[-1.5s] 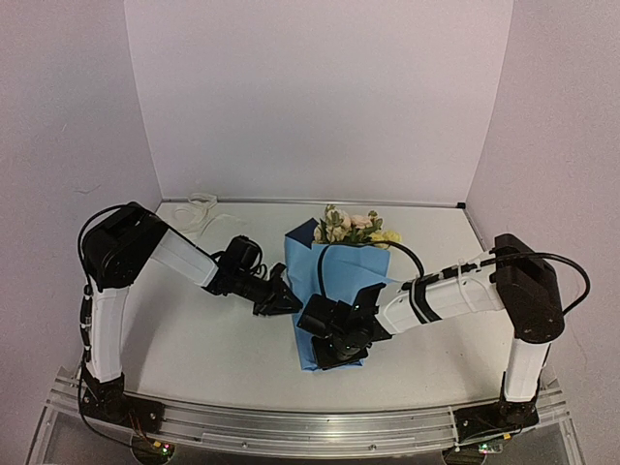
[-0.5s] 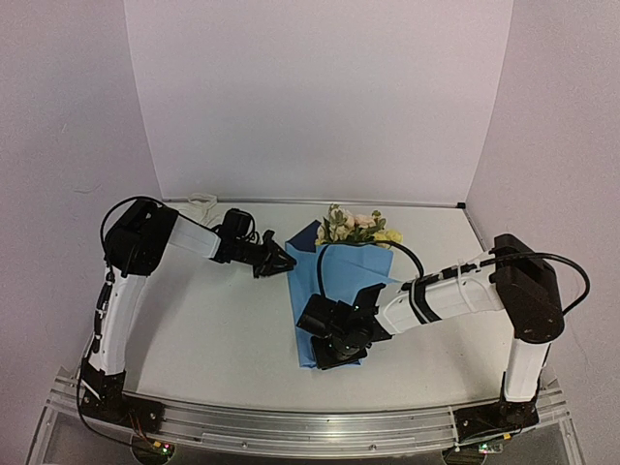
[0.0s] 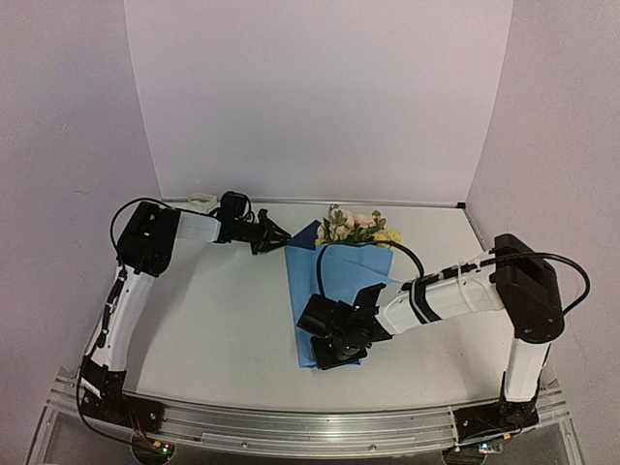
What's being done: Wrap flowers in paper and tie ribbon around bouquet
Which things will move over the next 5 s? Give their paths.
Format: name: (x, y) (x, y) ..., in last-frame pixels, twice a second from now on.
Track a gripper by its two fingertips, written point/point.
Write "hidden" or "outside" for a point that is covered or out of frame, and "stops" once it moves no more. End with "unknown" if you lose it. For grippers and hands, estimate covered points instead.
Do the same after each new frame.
white ribbon: (196, 216) (196, 216) (196, 216) (196, 216) (198, 217) (227, 244) (260, 274) (264, 274) (264, 275) (262, 275) (255, 272)
left gripper: (292, 236)/(289, 242) (272, 227)/(267, 235) (250, 219)/(242, 230) (211, 225)/(200, 235) (187, 229)/(178, 238) (222, 230)/(217, 236) (261, 231)/(260, 235) (267, 224)/(266, 228) (267, 224)/(266, 228) (263, 221)/(262, 225) (249, 208)/(248, 213)
right gripper: (321, 367)/(327, 368) (343, 338)/(363, 342) (364, 310)/(394, 318) (373, 299)/(403, 309) (380, 292)/(409, 303) (345, 285)/(374, 293) (304, 277)/(333, 282) (286, 276)/(308, 286) (275, 273)/(289, 283) (273, 269)/(281, 282) (268, 270)/(283, 283)

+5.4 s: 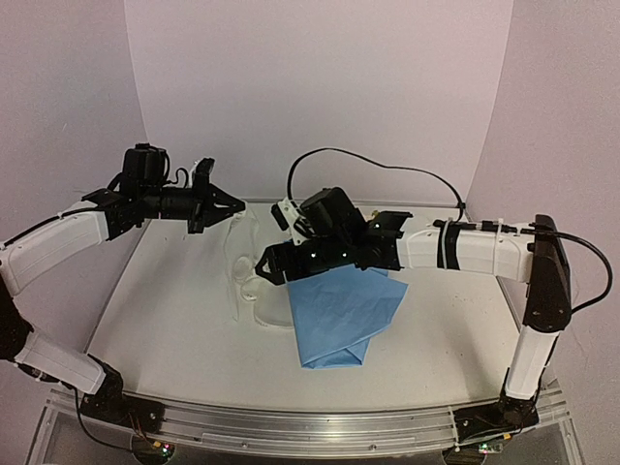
white ribbon: (249, 273) (252, 270) (257, 265) (279, 275) (301, 288) (316, 291) (316, 290) (323, 273) (325, 300) (325, 309) (325, 310)
left gripper: (245, 203)/(244, 208) (253, 183)/(252, 187) (253, 175)/(252, 180) (249, 191)/(242, 207) (248, 259)/(233, 272) (263, 305)/(245, 310) (245, 296)/(235, 302) (165, 229)/(157, 238) (141, 252)/(134, 260) (139, 279)/(128, 288) (147, 261)/(115, 293)
right gripper: (256, 270)/(276, 284) (224, 265)/(242, 282) (233, 239)/(244, 259) (334, 236)/(339, 248) (398, 230)/(403, 237) (420, 217)/(426, 225) (438, 207)/(444, 217) (487, 205)/(493, 217) (500, 245)/(507, 253) (494, 269)/(503, 276) (499, 281)/(533, 284)

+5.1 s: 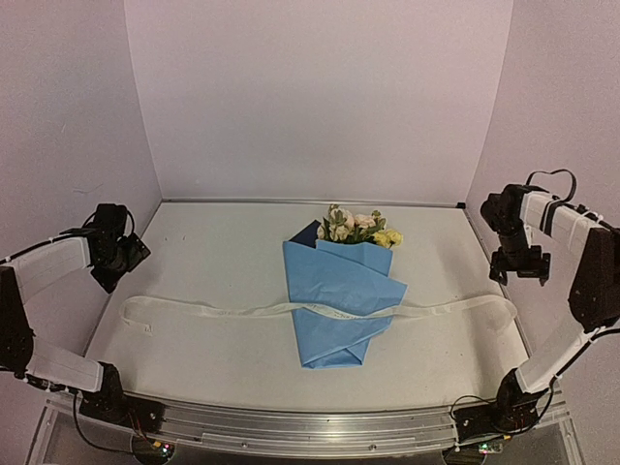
flower bouquet in blue paper: (340, 286) (340, 286) (340, 286) (338, 285) (333, 283) (331, 283) (331, 283) (331, 283) (329, 278) (327, 271) (325, 268)
white ribbon: (325, 310) (325, 310) (325, 310) (323, 310) (322, 312) (322, 314) (322, 315) (322, 315) (321, 333) (321, 353) (319, 356)
left gripper: (150, 253)/(110, 293) (218, 248)/(192, 268) (273, 276)/(249, 290) (282, 285)/(259, 298) (289, 291)/(271, 298) (303, 296)/(291, 300) (317, 312)/(309, 320) (319, 313)/(310, 323) (317, 332)/(310, 341) (315, 355)/(309, 361) (305, 357)/(300, 363)
right gripper: (501, 284)/(543, 285) (427, 277)/(460, 293) (377, 283)/(407, 297) (362, 284)/(394, 297) (357, 287)/(379, 295) (361, 292)/(374, 295) (361, 293)/(373, 295) (362, 293)/(373, 295) (361, 287)/(371, 290) (359, 281)/(368, 284) (357, 275)/(366, 278)

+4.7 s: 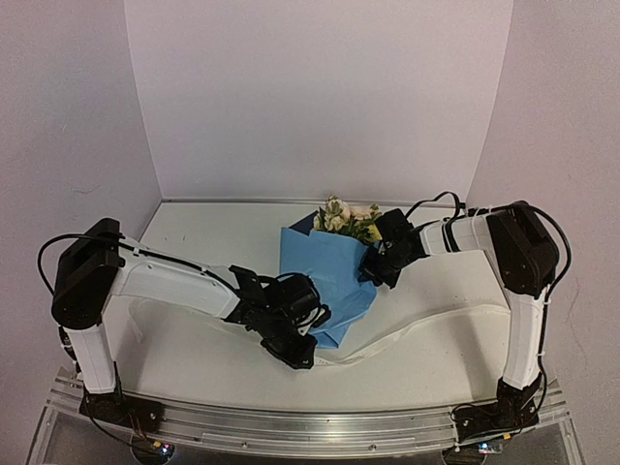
left gripper: (314, 362)/(309, 368) (301, 354)/(296, 360) (286, 343)/(280, 349) (263, 327)/(257, 332) (245, 321)/(241, 326) (280, 340)/(276, 345) (302, 354)/(297, 359) (295, 318)/(284, 324) (284, 278)/(265, 285) (289, 282)/(277, 287) (296, 277)/(293, 281)
right gripper: (358, 279)/(367, 282) (357, 274)/(365, 276) (356, 271)/(365, 273) (357, 273)/(366, 274) (357, 273)/(366, 274) (357, 273)/(366, 274) (357, 273)/(366, 274) (358, 275)/(367, 276) (359, 278)/(368, 279) (358, 272)/(368, 273) (358, 267)/(367, 268)

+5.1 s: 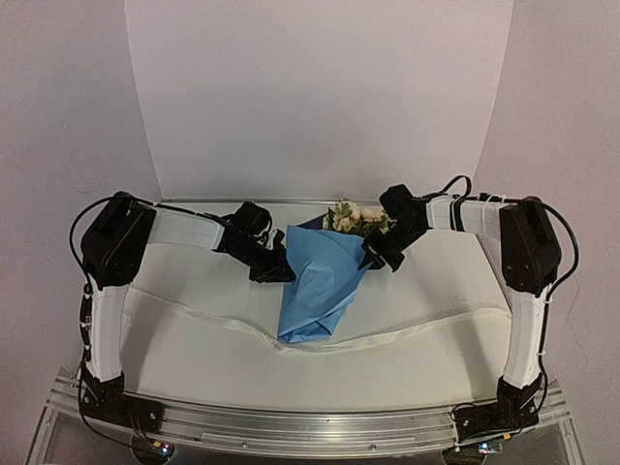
flower bouquet in blue paper: (327, 266) (327, 268) (329, 270) (331, 271) (333, 272) (334, 271) (331, 275) (328, 280) (325, 284) (326, 292) (327, 298)
left gripper: (295, 277)/(293, 281) (299, 273)/(284, 281) (300, 269)/(281, 277) (299, 266)/(282, 272) (296, 270)/(291, 274) (297, 264)/(293, 268) (294, 268)/(290, 272) (291, 271)/(287, 275) (288, 274)/(284, 278) (279, 269)/(264, 279) (257, 268)/(235, 283)
right gripper: (358, 268)/(367, 269) (358, 271)/(367, 271) (361, 274)/(369, 273) (365, 278)/(373, 276) (366, 279)/(374, 277) (366, 270)/(374, 268) (364, 275)/(372, 273) (362, 281)/(370, 278) (360, 286)/(368, 283) (364, 283)/(387, 291) (376, 288)/(412, 304)

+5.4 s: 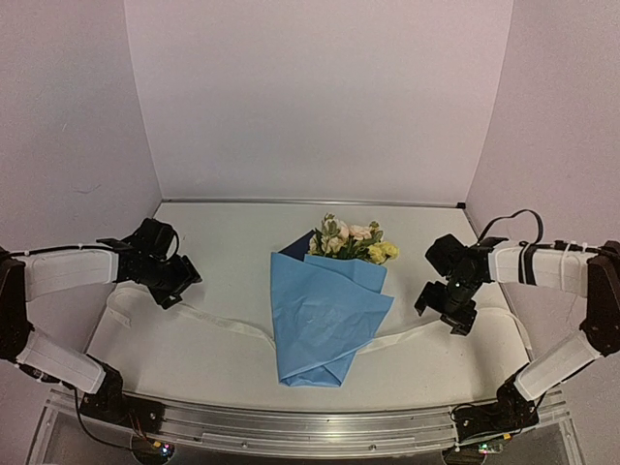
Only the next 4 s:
white ribbon: (316, 350) (316, 350) (316, 350) (316, 350) (319, 347) (325, 327) (330, 314) (335, 313) (363, 311)
left gripper: (201, 280)/(181, 299) (181, 292)/(160, 314) (181, 291)/(167, 306) (180, 290)/(173, 297) (188, 284)/(182, 291) (193, 270)/(188, 277) (215, 256)/(211, 262) (247, 245)/(244, 250) (336, 284)/(331, 288)
right gripper: (418, 314)/(451, 332) (433, 313)/(458, 335) (434, 311)/(455, 333) (434, 310)/(451, 330) (445, 312)/(454, 322) (457, 299)/(463, 303) (455, 291)/(462, 295) (447, 294)/(453, 298) (434, 292)/(440, 297)

